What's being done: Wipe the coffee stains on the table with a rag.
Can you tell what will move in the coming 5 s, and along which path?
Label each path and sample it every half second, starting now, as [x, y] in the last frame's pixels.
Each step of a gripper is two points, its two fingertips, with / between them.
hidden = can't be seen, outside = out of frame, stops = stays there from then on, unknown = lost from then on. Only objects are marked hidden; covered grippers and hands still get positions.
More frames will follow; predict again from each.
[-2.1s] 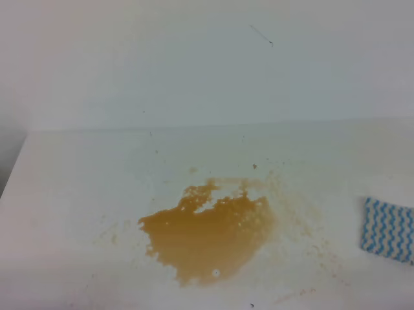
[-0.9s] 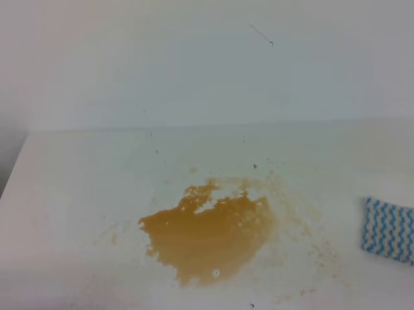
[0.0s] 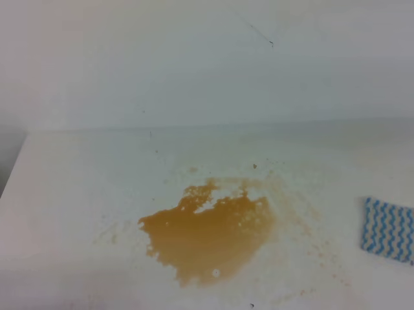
blue and white zigzag rag: [392, 231] [392, 231] [392, 231] [392, 231] [392, 231] [393, 230] [319, 222] [238, 249] [224, 253] [240, 222] [256, 191]
robot's right gripper: outside outside [390, 220]/outside [381, 227]/outside [377, 226]/outside [390, 218]/[396, 217] [313, 197]/[316, 195] [229, 254]/[232, 252] [157, 291]/[159, 288] [176, 243]/[178, 241] [245, 195]/[248, 194]

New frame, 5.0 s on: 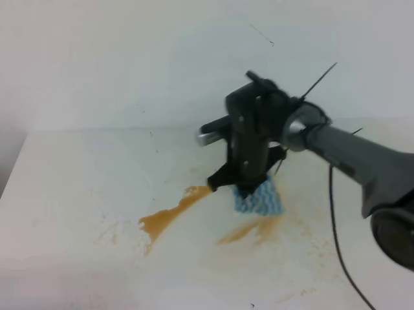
blue and white zigzag rag: [256, 191] [279, 185] [257, 197] [259, 211] [262, 233] [210, 242] [197, 226] [184, 210] [229, 188] [271, 185] [313, 197]
robot's right gripper: [245, 195]/[248, 194] [269, 187]/[272, 185] [241, 202]/[244, 200] [246, 214]/[249, 212] [248, 237]/[251, 235] [185, 251]/[188, 249] [144, 256]/[146, 254] [166, 221]/[168, 220] [236, 176]/[239, 176] [283, 161]/[286, 161] [302, 191]/[305, 190]

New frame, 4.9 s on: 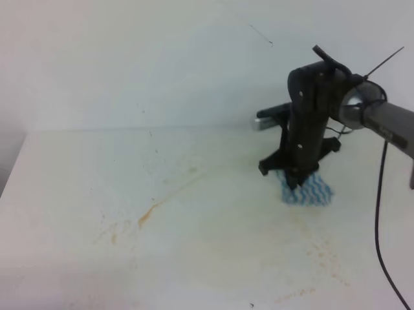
blue and white zigzag rag: [304, 183] [316, 227] [300, 251] [310, 237] stops
robot's right gripper: [296, 181]/[298, 180] [314, 241]/[317, 240] [290, 251]/[294, 248] [294, 228]/[334, 208] [313, 183]/[361, 167] outside outside outside outside outside outside

